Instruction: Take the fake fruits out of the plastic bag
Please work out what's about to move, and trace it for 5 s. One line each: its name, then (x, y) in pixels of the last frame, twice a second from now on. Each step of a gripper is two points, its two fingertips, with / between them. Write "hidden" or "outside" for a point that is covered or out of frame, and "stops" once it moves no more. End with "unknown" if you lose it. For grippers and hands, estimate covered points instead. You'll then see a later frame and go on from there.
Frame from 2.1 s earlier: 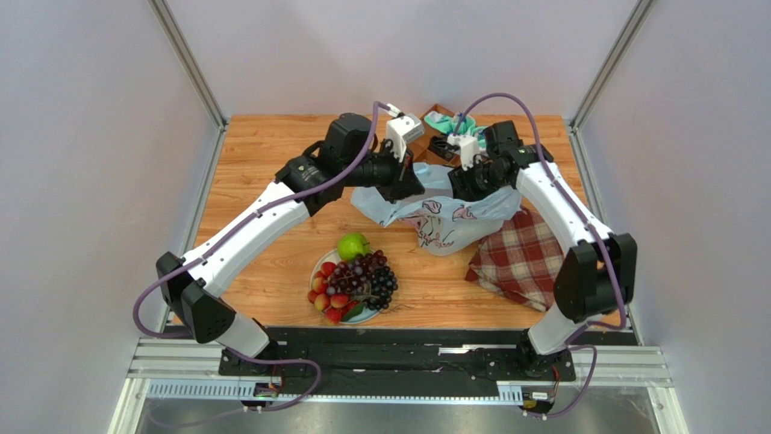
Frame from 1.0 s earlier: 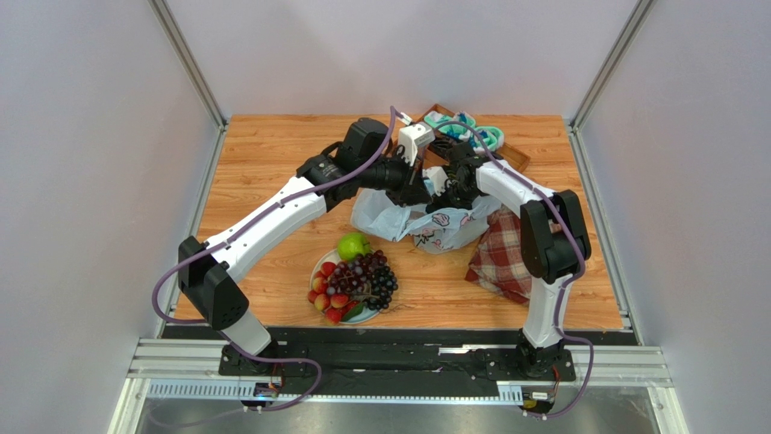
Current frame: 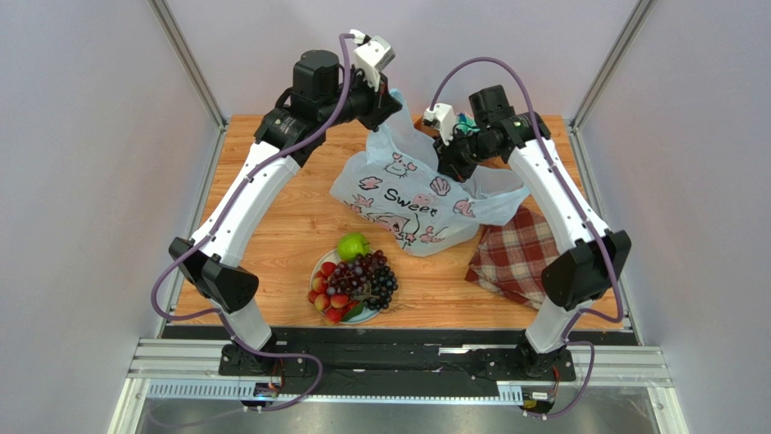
light blue plastic bag: (420, 193) (372, 182) (339, 183) (331, 194) (313, 205) (267, 248) (269, 247) (281, 245) (294, 223) (275, 222) (265, 240)
yellow banana: hidden hidden (346, 198) (346, 201) (332, 202) hidden (287, 247) hidden hidden hidden hidden
robot's left gripper: (401, 105)/(401, 105) (313, 110)/(313, 110) (281, 152)/(281, 152) (274, 181)/(274, 181) (244, 195)/(265, 203) (264, 214)/(279, 224) (282, 245)/(294, 242) (278, 248)/(297, 234) (279, 237)/(294, 223) (251, 223)/(264, 207) (277, 252)/(288, 233)
robot's right gripper: (438, 180)/(438, 180) (419, 178)/(438, 157) (406, 175)/(426, 158) (394, 208)/(418, 196) (408, 184)/(408, 184) (290, 209)/(290, 209) (299, 197)/(299, 197) (308, 261)/(308, 261) (297, 264)/(297, 264) (225, 220)/(225, 220) (224, 242)/(224, 242)

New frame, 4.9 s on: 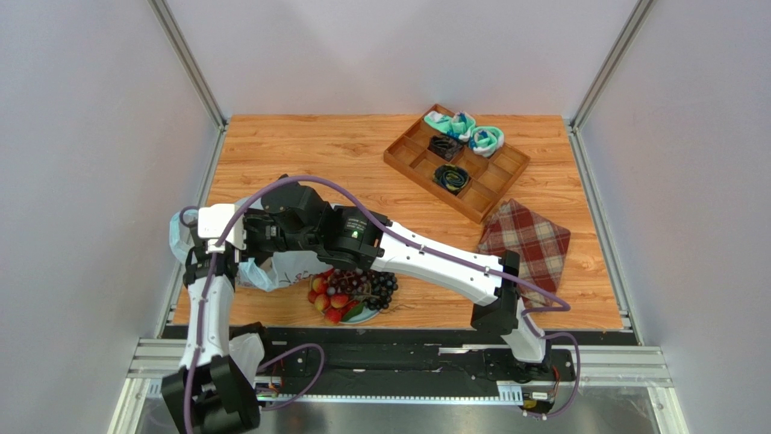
light blue plastic bag: (263, 241) (283, 230) (293, 219) (285, 225) (300, 216) (296, 215) (276, 224) (274, 262) (266, 217) (265, 237) (268, 247)
robot's left gripper: (271, 251)/(282, 232) (298, 251)/(312, 233) (299, 229)/(299, 229) (307, 227)/(314, 213) (319, 230)/(337, 212) (306, 213)/(306, 213) (225, 161)/(229, 158) (200, 154)/(233, 148) (161, 142)/(205, 139) (157, 123)/(206, 124) (257, 250)/(264, 237)
robot's right gripper: (224, 237)/(224, 237) (217, 243)/(217, 243) (222, 218)/(222, 218) (228, 243)/(228, 243) (245, 216)/(245, 216) (235, 219)/(235, 219) (238, 146)/(238, 146) (264, 201)/(264, 201) (224, 120)/(224, 120) (217, 201)/(217, 201) (296, 265)/(296, 265)

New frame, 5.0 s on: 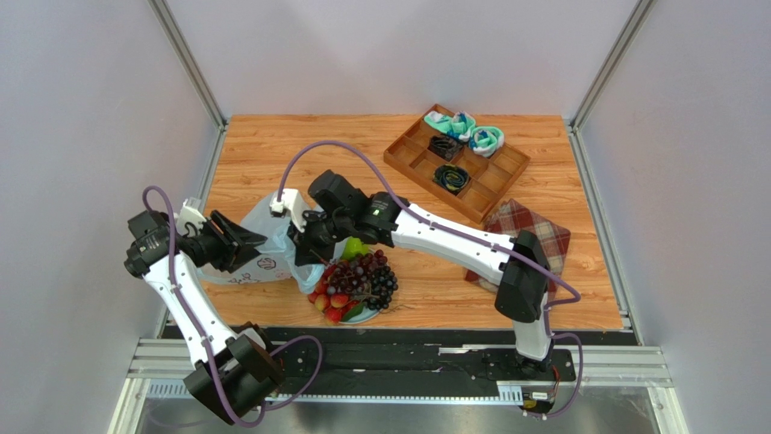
light blue plastic bag: (267, 247) (276, 256) (276, 252) (278, 246) (277, 244) (270, 248) (271, 237) (284, 225) (290, 228) (296, 230) (298, 228)
robot's left gripper: (259, 251)/(266, 238) (267, 223)/(268, 222) (252, 224)/(263, 218) (273, 214)/(273, 214) (273, 227)/(273, 227) (271, 240)/(279, 233) (262, 242)/(273, 228) (274, 229)/(285, 216) (299, 230)/(312, 220) (298, 227)/(310, 218) (299, 220)/(312, 211)
robot's right gripper: (297, 262)/(297, 262) (293, 238)/(293, 238) (292, 222)/(292, 222) (283, 202)/(283, 202) (289, 204)/(289, 204) (276, 254)/(276, 254) (272, 256)/(272, 256) (258, 260)/(258, 260) (234, 274)/(234, 274) (283, 229)/(293, 202) (351, 184)/(369, 179)

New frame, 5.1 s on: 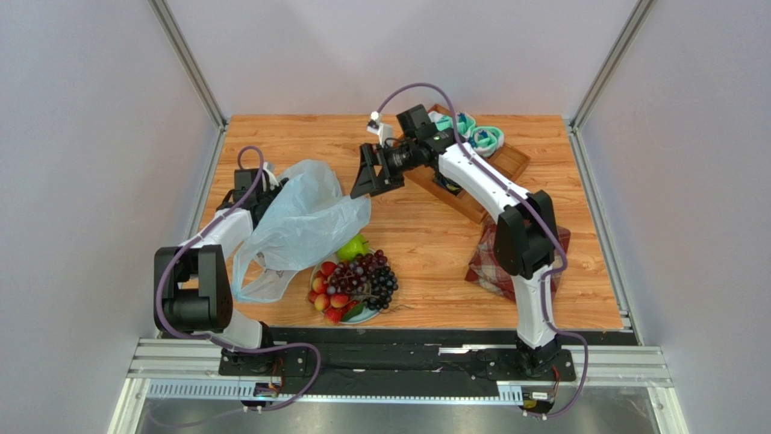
light blue plastic bag: (299, 228) (298, 227) (297, 223) (303, 220) (301, 210) (330, 190) (338, 191) (347, 198) (380, 203) (396, 213) (403, 221)
yellow banana: hidden hidden hidden hidden hidden hidden hidden hidden (355, 199) (375, 215) (381, 221)
robot's left gripper: (299, 219)/(312, 210) (300, 218)/(313, 210) (310, 218)/(324, 209) (320, 220)/(332, 214) (309, 212)/(309, 212) (293, 230)/(294, 229) (304, 232)/(312, 228) (316, 223)/(323, 219) (311, 218)/(321, 213) (311, 190)/(322, 185) (328, 200)/(347, 197)
robot's right gripper: (351, 196)/(370, 194) (350, 214)/(360, 216) (315, 224)/(315, 224) (318, 218)/(318, 218) (332, 199)/(332, 199) (373, 180)/(375, 181) (371, 149)/(386, 137) (319, 178)/(331, 164) (429, 210)/(438, 204) (469, 236)/(485, 224) (419, 214)/(427, 200)

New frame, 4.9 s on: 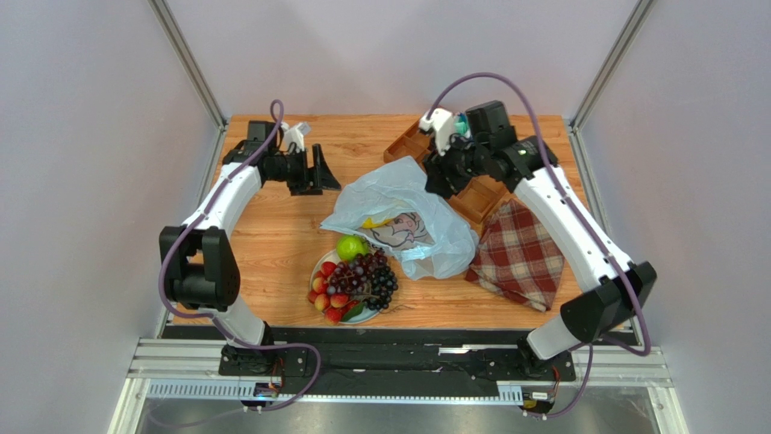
light blue plastic bag: (402, 219) (403, 225) (438, 227) (436, 230) (434, 233) (441, 241) (436, 247) (429, 258) (428, 265) (435, 267) (435, 269)
yellow banana: (381, 221) (383, 222) hidden (404, 223) (406, 223) hidden hidden (407, 263) stops
robot's left gripper: (323, 192)/(341, 187) (348, 213)/(348, 213) (380, 215)/(380, 215) (383, 198)/(383, 198) (384, 201)/(384, 201) (398, 218)/(398, 218) (390, 230)/(390, 230) (375, 247)/(375, 247) (371, 256)/(371, 256) (374, 251)/(374, 251) (379, 257)/(379, 257)
robot's right gripper: (427, 190)/(438, 175) (448, 266)/(454, 253) (509, 273)/(515, 257) (440, 234)/(441, 221) (462, 303)/(460, 293) (474, 328)/(467, 307) (455, 247)/(456, 229) (434, 310)/(435, 300) (437, 280)/(440, 269) (402, 268)/(415, 261) (393, 257)/(408, 257)

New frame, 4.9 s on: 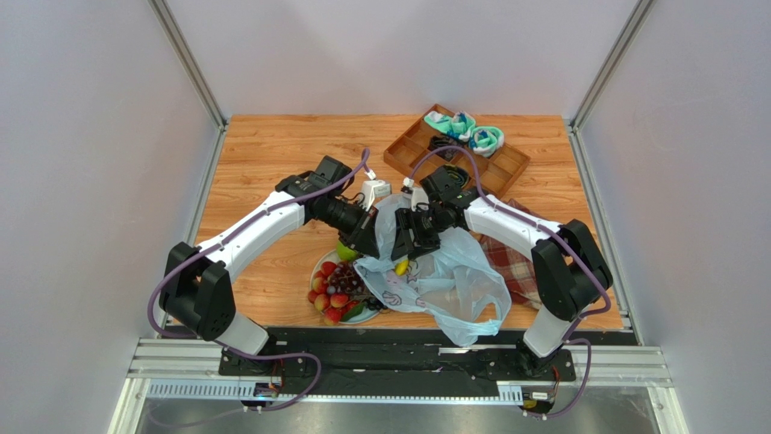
light blue plastic bag: (435, 269) (436, 268) (435, 267) (434, 267) (434, 269) (434, 268) (434, 247) (419, 228) (352, 184) (294, 161) (272, 169)
yellow banana: (408, 260) (408, 260) (409, 261) (411, 262) (411, 261) (412, 261) (430, 236) (438, 236) (406, 236) (371, 235) (343, 243)
robot's left gripper: (379, 257)/(379, 257) (379, 257)/(379, 257) (383, 253)/(383, 253) (386, 253)/(386, 253) (393, 258)/(393, 258) (393, 258)/(393, 258) (399, 219)/(399, 219) (389, 162)/(389, 162) (304, 139)/(304, 139) (249, 169)/(249, 169) (243, 183)/(243, 183)
robot's right gripper: (393, 258)/(408, 257) (396, 259)/(413, 259) (400, 264)/(411, 264) (396, 270)/(413, 271) (393, 266)/(407, 268) (404, 268)/(409, 269) (440, 247)/(445, 247) (465, 254)/(469, 250) (448, 242)/(450, 236) (400, 226)/(401, 221) (375, 239)/(375, 234)

